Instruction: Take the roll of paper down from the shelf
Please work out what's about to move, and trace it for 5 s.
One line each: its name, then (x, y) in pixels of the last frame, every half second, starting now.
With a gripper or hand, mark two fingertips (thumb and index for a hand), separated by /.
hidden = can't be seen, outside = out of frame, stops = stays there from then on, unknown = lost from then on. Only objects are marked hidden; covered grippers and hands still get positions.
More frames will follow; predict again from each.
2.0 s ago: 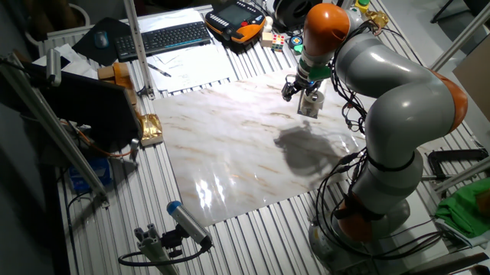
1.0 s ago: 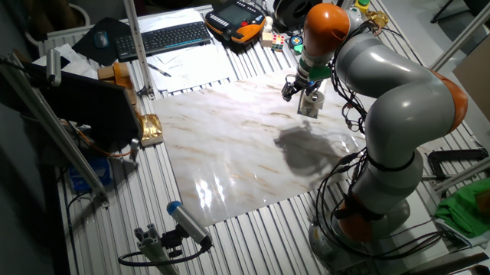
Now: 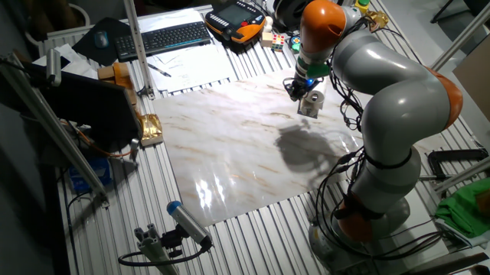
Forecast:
black robot gripper: (290, 94)/(295, 101) (292, 93)/(297, 100) (296, 91)/(302, 97) (296, 90)/(303, 95) (301, 89)/(309, 93) (306, 90)/(315, 93) (307, 90)/(316, 93) (306, 90)/(315, 93) (306, 90)/(315, 93) (309, 88)/(319, 91) (309, 86)/(321, 88)

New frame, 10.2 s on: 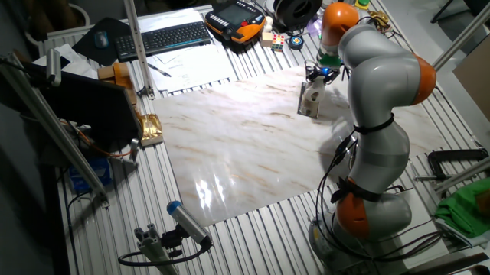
white paper roll: (315, 92) (315, 93) (315, 94) (315, 95) (315, 99) (314, 101) (314, 103) (313, 105) (312, 108) (311, 110) (310, 112)
black robot gripper: (309, 82)/(325, 85) (310, 82)/(325, 85) (310, 83)/(325, 86) (310, 86)/(325, 89) (309, 89)/(325, 92) (309, 91)/(324, 94) (308, 94)/(323, 97) (308, 96)/(322, 100) (307, 98)/(321, 102) (306, 100)/(320, 105) (305, 102)/(319, 107)

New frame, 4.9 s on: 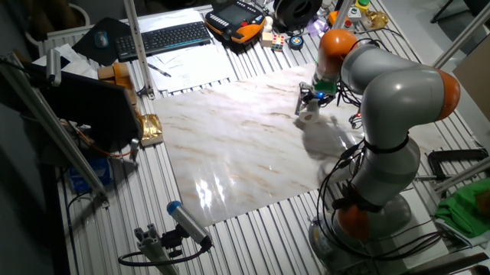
white paper roll: (310, 112) (311, 112) (311, 112) (311, 113) (311, 115) (310, 118) (304, 118) (291, 118) (286, 117) stops
black robot gripper: (305, 102)/(319, 107) (305, 102)/(320, 106) (305, 102)/(320, 107) (305, 103)/(320, 108) (305, 105)/(320, 109) (305, 108)/(318, 112) (299, 109)/(313, 113) (286, 108)/(300, 112) (281, 108)/(296, 112) (277, 108)/(292, 112) (276, 107)/(291, 112)

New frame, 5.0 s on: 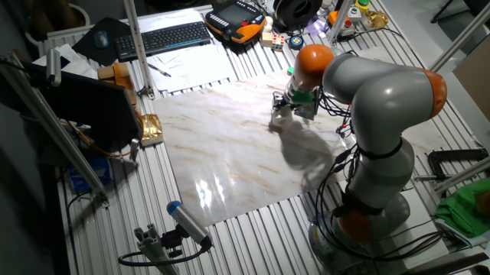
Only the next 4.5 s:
black robot gripper: (276, 107)/(291, 112) (275, 108)/(289, 112) (271, 108)/(292, 113) (273, 105)/(293, 112) (281, 99)/(301, 105) (294, 96)/(313, 101) (299, 95)/(315, 100) stops
human hand: outside outside outside outside outside outside (184, 8)/(183, 14) (187, 15)/(187, 24) (195, 17)/(194, 30) (195, 18)/(194, 31)

